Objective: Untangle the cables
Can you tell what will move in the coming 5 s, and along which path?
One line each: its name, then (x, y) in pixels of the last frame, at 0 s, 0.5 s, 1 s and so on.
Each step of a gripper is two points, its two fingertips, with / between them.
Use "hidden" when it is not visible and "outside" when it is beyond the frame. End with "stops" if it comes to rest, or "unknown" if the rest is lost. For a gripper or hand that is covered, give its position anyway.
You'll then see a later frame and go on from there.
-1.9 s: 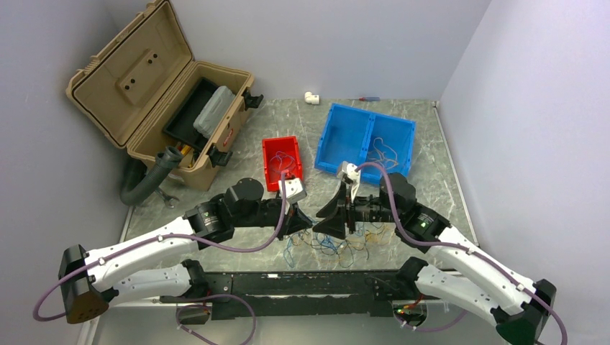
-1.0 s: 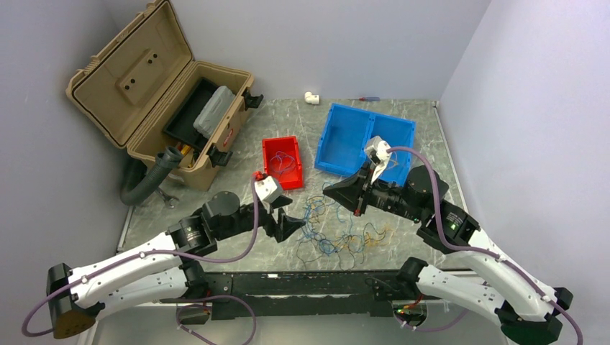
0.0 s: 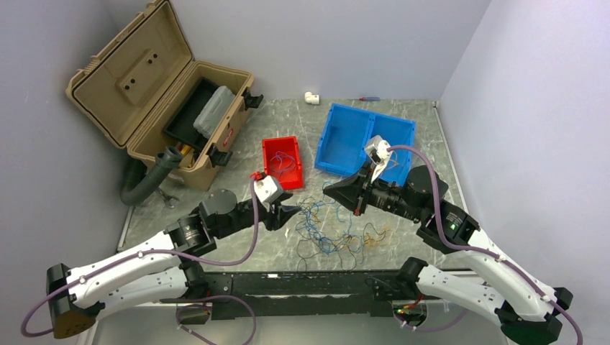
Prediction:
blue cable: (326, 224) (326, 224) (326, 224) (325, 223) (330, 210) (352, 201) (400, 202) (412, 206) (375, 193) (359, 161) (293, 153)
orange cable: (341, 231) (339, 229) (338, 228) (338, 228) (330, 225) (318, 217) (297, 204) (280, 203) (286, 207) (293, 210) (297, 213)
black cable: (332, 236) (332, 237) (332, 237) (332, 237) (326, 234) (316, 228) (296, 219) (278, 215) (281, 216) (287, 219) (291, 223)
blue cable: (327, 237) (327, 237) (327, 237) (327, 237) (330, 238) (330, 229) (321, 210) (311, 204) stops
orange cable: (367, 237) (367, 237) (367, 237) (367, 237) (365, 236) (357, 226) (338, 211) (323, 210) stops
robot's left gripper: (293, 195)/(301, 207) (306, 189)/(311, 198) (305, 190)/(309, 199) (309, 195)/(313, 203) (317, 200)/(317, 200) (293, 192)/(293, 192) (244, 188)/(244, 188) (235, 190)/(235, 190) (246, 192)/(246, 192) (268, 207)/(268, 207) (275, 217)/(275, 217)
robot's right gripper: (324, 189)/(324, 189) (323, 189)/(323, 189) (322, 189)/(323, 189) (322, 189)/(323, 189) (325, 188)/(325, 187) (387, 168)/(387, 168) (446, 183)/(446, 183) (437, 179)/(438, 179) (390, 161)/(390, 161) (356, 129)/(356, 129) (298, 124)/(298, 123)

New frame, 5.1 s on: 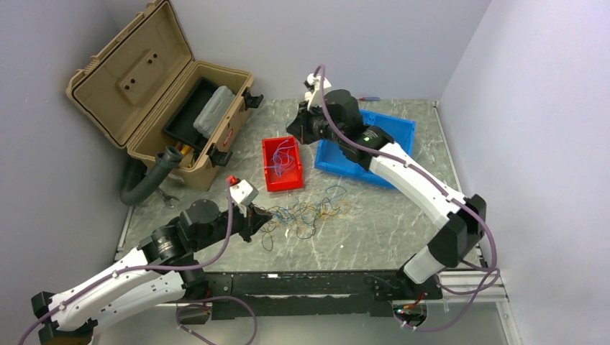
orange cable: (296, 213) (296, 213) (296, 213) (296, 213) (299, 213) (303, 214) (303, 214) (303, 207) (303, 208) (307, 209) (310, 197)
robot's left gripper: (272, 215)/(272, 215) (268, 213)/(268, 213) (267, 215)/(267, 215) (267, 215)/(267, 215) (276, 214)/(276, 214) (284, 211)/(284, 211) (283, 210)/(283, 210) (258, 195)/(278, 209) (262, 198)/(277, 211) (277, 194)/(288, 205) (286, 195)/(286, 195)
robot's right gripper: (289, 129)/(289, 129) (283, 139)/(283, 139) (276, 161)/(283, 159) (277, 157)/(296, 147) (297, 205)/(305, 187) (294, 214)/(298, 199) (290, 213)/(290, 213) (307, 195)/(307, 194) (311, 198)/(312, 198) (310, 200)/(310, 200) (314, 196)/(314, 195)

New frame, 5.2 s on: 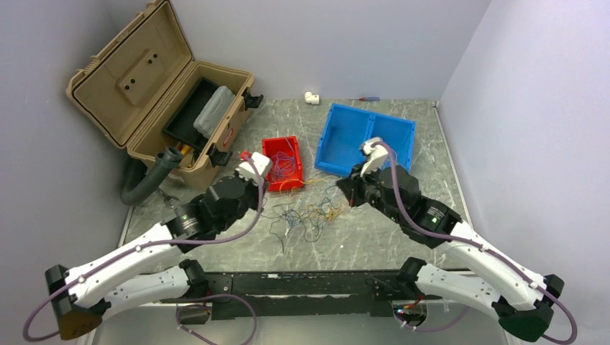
orange cable: (312, 189) (354, 195) (381, 198) (377, 185) (362, 158) (357, 139) (389, 109) (405, 127) (409, 134) (405, 133) (404, 135)
black cable: (295, 223) (286, 221) (284, 221) (293, 224) (298, 225) (299, 222) (303, 224) (299, 227) (300, 233) (303, 239) (303, 239)
orange cable: (328, 213) (334, 211) (339, 210) (339, 210) (340, 206) (345, 208) (337, 228) (323, 239) (316, 247) stops
robot's left gripper: (268, 182)/(268, 182) (219, 184)/(219, 184) (197, 180)/(197, 180) (252, 189)/(262, 193) (293, 186)/(309, 206) (329, 188)/(340, 202) (340, 210)/(344, 213) (322, 221)/(324, 223) (311, 215)/(314, 217) (302, 212)/(305, 215) (297, 210)/(301, 214)
robot's right gripper: (338, 181)/(339, 181) (410, 177)/(410, 177) (425, 177)/(425, 177) (399, 170)/(399, 170) (371, 141)/(371, 141) (364, 130)/(364, 129) (429, 68)/(429, 68) (453, 86)/(453, 86) (412, 97)/(413, 97) (405, 84)/(406, 84) (401, 90)/(401, 90)

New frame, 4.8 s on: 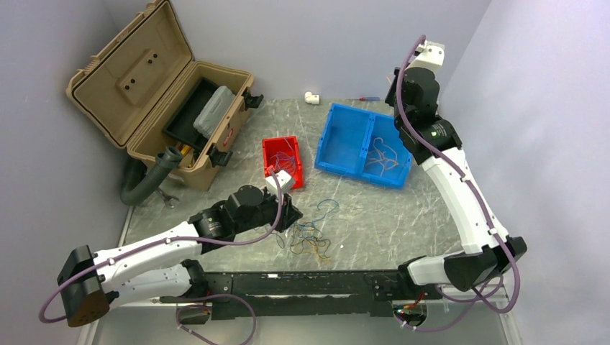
orange cable: (402, 133) (408, 138) (408, 116) (396, 137) (391, 153) (386, 156) (384, 152) stops
robot's left gripper: (298, 211)/(302, 214) (296, 211)/(300, 214) (296, 210)/(299, 213) (295, 209)/(298, 212) (294, 210)/(298, 213) (293, 209)/(297, 212) (291, 209)/(298, 214) (286, 202)/(307, 218) (278, 204)/(301, 216) (265, 205)/(290, 213) (256, 209)/(281, 213)
robot's right gripper: (400, 82)/(400, 83) (404, 91)/(404, 92) (410, 68)/(410, 69) (406, 97)/(406, 97) (405, 133)/(405, 133) (394, 135)/(403, 140) (384, 137)/(404, 147) (350, 186)/(372, 190) (337, 206)/(356, 206) (325, 216)/(343, 215) (323, 217)/(337, 216)

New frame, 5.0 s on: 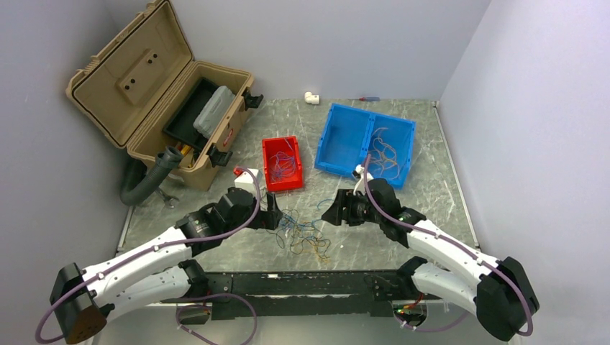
black cable: (303, 239) (302, 239) (298, 238) (299, 233) (307, 222) (322, 218) (337, 213) (352, 210) (359, 215) (350, 214) (340, 206)
blue cable: (309, 219) (307, 221) (304, 222) (304, 222) (309, 214) (327, 211) (345, 208) (362, 205) (365, 209) (363, 209) (365, 214)
orange cable: (314, 248) (313, 248) (312, 248) (312, 241) (317, 226) (338, 222) (359, 219) (378, 216) (380, 219) (383, 227) (394, 238)
robot's left gripper: (256, 209)/(281, 213) (261, 217)/(286, 222) (263, 217)/(288, 222) (265, 215)/(289, 220) (272, 220)/(292, 225) (271, 214)/(275, 215) (253, 209)/(273, 211) (299, 204)/(321, 212) (321, 210)/(340, 221) (313, 218)/(313, 218) (296, 192)/(296, 192)
robot's right gripper: (322, 217)/(337, 216) (310, 230)/(325, 229) (306, 242)/(308, 241) (312, 221)/(312, 221) (321, 201)/(321, 201) (384, 180)/(384, 180) (389, 189)/(389, 189) (382, 189)/(382, 189) (382, 190)/(383, 190) (373, 197)/(390, 201) (352, 205)/(379, 207)

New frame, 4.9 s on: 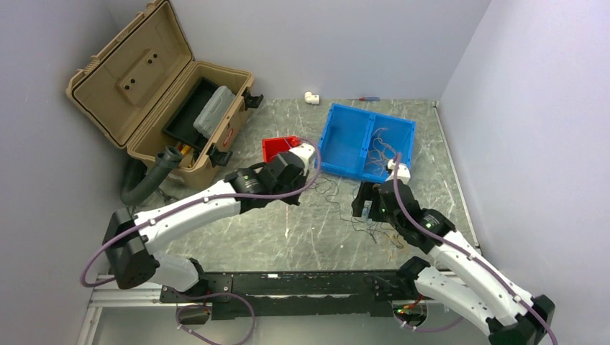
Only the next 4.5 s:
black cable: (341, 206) (333, 207) (319, 202) (305, 204) (314, 210) (319, 212) (323, 212) (332, 214) (354, 217) (363, 218)
blue cable: (365, 214) (365, 213) (365, 213) (363, 212) (359, 211) (357, 212) (356, 203) stops
orange cable: (394, 238) (395, 239) (396, 239) (398, 237) (397, 234) (397, 233) (390, 221) (380, 212) stops
robot's left gripper: (300, 193)/(300, 193) (275, 191)/(275, 191) (231, 183)/(231, 183) (203, 189)/(203, 189) (240, 195)/(240, 195) (248, 197)/(248, 197) (245, 200)/(245, 200) (253, 204)/(271, 211) (316, 208)/(327, 221) (329, 213)/(337, 224)
robot's right gripper: (354, 203)/(381, 206) (347, 210)/(374, 213) (363, 213)/(384, 221) (386, 212)/(395, 219) (369, 208)/(388, 216) (363, 214)/(379, 219) (369, 202)/(369, 202) (368, 194)/(369, 194) stops

